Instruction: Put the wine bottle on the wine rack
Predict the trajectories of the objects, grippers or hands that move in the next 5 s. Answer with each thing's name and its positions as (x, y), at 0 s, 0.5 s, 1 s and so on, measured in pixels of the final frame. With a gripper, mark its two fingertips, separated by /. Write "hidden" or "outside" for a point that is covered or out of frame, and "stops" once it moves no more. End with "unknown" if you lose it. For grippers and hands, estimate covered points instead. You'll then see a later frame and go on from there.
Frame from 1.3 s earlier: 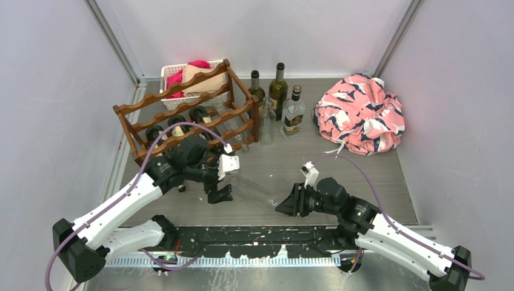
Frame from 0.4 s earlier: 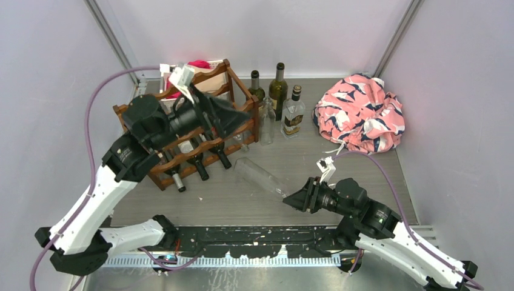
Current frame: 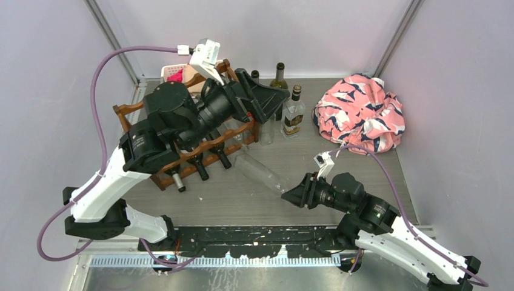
clear glass bottle: (262, 174) (260, 169) (259, 164) (257, 158) (255, 153) (253, 147) (251, 139) (243, 131) (231, 119) (229, 108) (226, 104)
robot's left gripper: (261, 86)/(286, 89) (252, 84)/(281, 87) (201, 95)/(227, 101) (202, 102)/(224, 109) (198, 102)/(220, 110) (197, 103)/(219, 110) (195, 103)/(217, 110) (193, 103)/(216, 111) stops
robot's right gripper: (282, 195)/(287, 194) (280, 190)/(286, 189) (280, 186)/(286, 185) (277, 182)/(282, 181) (271, 177)/(276, 176) (272, 169)/(277, 169) (270, 164)/(276, 164) (260, 157)/(265, 157) (245, 142)/(250, 142) (240, 131)/(246, 131) (236, 126)/(241, 127)

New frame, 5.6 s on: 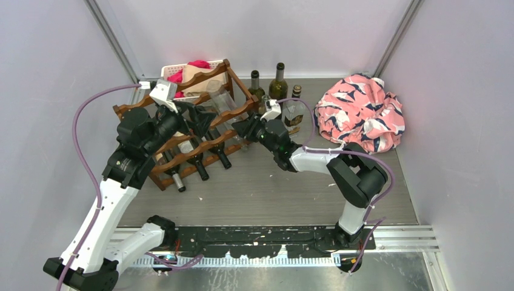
robot's right gripper: (233, 124)/(240, 125) (230, 121)/(242, 123) (230, 127)/(244, 128) (231, 133)/(245, 132) (234, 135)/(248, 135) (240, 136)/(246, 136) (238, 134)/(243, 134) (235, 132)/(244, 132) (240, 141)/(251, 139) (257, 149)/(277, 142) (292, 108)/(315, 108)

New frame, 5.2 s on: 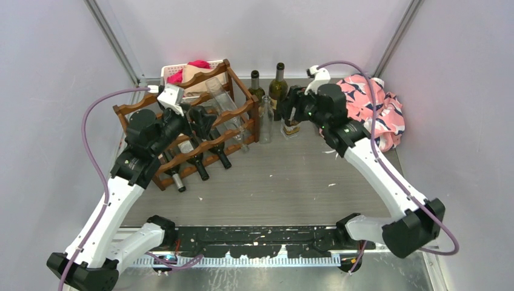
clear glass bottle: (267, 123) (267, 123) (267, 123) (267, 123) (269, 136) (273, 161) (277, 172) (276, 169) (271, 167) stops
robot's left gripper: (191, 105)/(214, 114) (191, 106)/(215, 116) (191, 106)/(215, 116) (191, 105)/(215, 115) (193, 105)/(217, 117) (216, 119)/(232, 134) (250, 175)/(261, 196) (247, 174)/(259, 196) (244, 172)/(255, 194) (244, 165)/(255, 183) (245, 168)/(255, 186)
robot's right gripper: (278, 105)/(294, 104) (270, 106)/(284, 104) (261, 106)/(276, 102) (259, 105)/(271, 101) (267, 109)/(275, 106) (282, 136)/(289, 133) (298, 144)/(304, 144) (297, 145)/(302, 146) (294, 144)/(297, 146) stops

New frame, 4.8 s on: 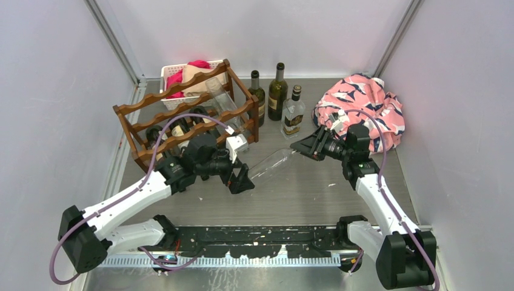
clear glass bottle: (269, 165) (269, 165) (269, 164) (261, 180) (247, 194) (243, 199) (242, 199) (242, 200) (243, 201) (245, 204) (245, 200)
robot's left gripper: (243, 167)/(254, 185) (250, 168)/(258, 187) (256, 170)/(259, 181) (240, 180)/(241, 194) (228, 189)/(225, 204) (225, 190)/(221, 205) (225, 190)/(221, 205) (226, 191)/(222, 205) (226, 191)/(221, 206) (229, 181)/(224, 208) (229, 160)/(233, 189)
robot's right gripper: (292, 145)/(294, 148) (291, 145)/(293, 148) (291, 145)/(293, 148) (288, 150)/(296, 155) (267, 188)/(277, 183) (264, 204)/(271, 199) (262, 211)/(268, 206) (262, 214)/(267, 209) (262, 213)/(265, 210) (265, 214)/(269, 212) (269, 212)/(272, 209)

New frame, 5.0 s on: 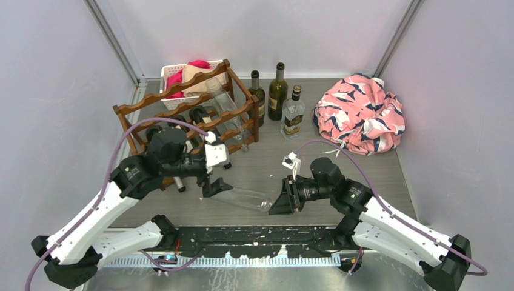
clear glass bottle: (245, 199) (244, 185) (243, 169) (240, 157) (237, 151) (235, 149) (231, 147) (227, 145) (225, 142) (221, 137) (216, 131)
robot's left gripper: (228, 157)/(233, 186) (214, 113)/(233, 136) (204, 103)/(226, 121) (202, 102)/(225, 120) (202, 104)/(224, 121) (202, 106)/(224, 124) stops
robot's right gripper: (269, 212)/(272, 209) (269, 202)/(272, 199) (265, 188)/(269, 185) (261, 180)/(266, 177) (258, 175)/(262, 173) (254, 172)/(259, 170) (249, 170)/(254, 168) (243, 169)/(249, 167) (240, 167)/(245, 164) (233, 163)/(239, 161) (225, 156)/(231, 154)

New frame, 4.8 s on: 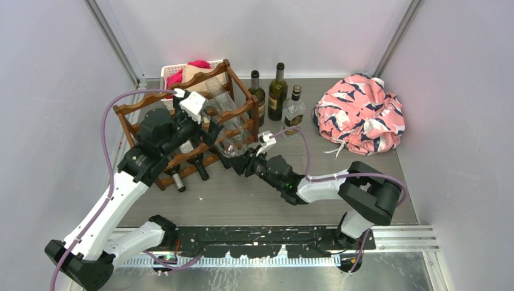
clear glass bottle: (218, 133) (211, 125) (208, 120) (206, 117) (205, 114) stops
robot's right gripper: (228, 159)/(234, 156) (219, 150)/(225, 149) (214, 144)/(221, 142) (212, 140)/(219, 138) (211, 135)/(218, 134) (211, 136)/(218, 134) (209, 135)/(218, 134) (207, 134)/(219, 132) (206, 133)/(221, 130) (208, 139)/(223, 135) (221, 149)/(232, 144)

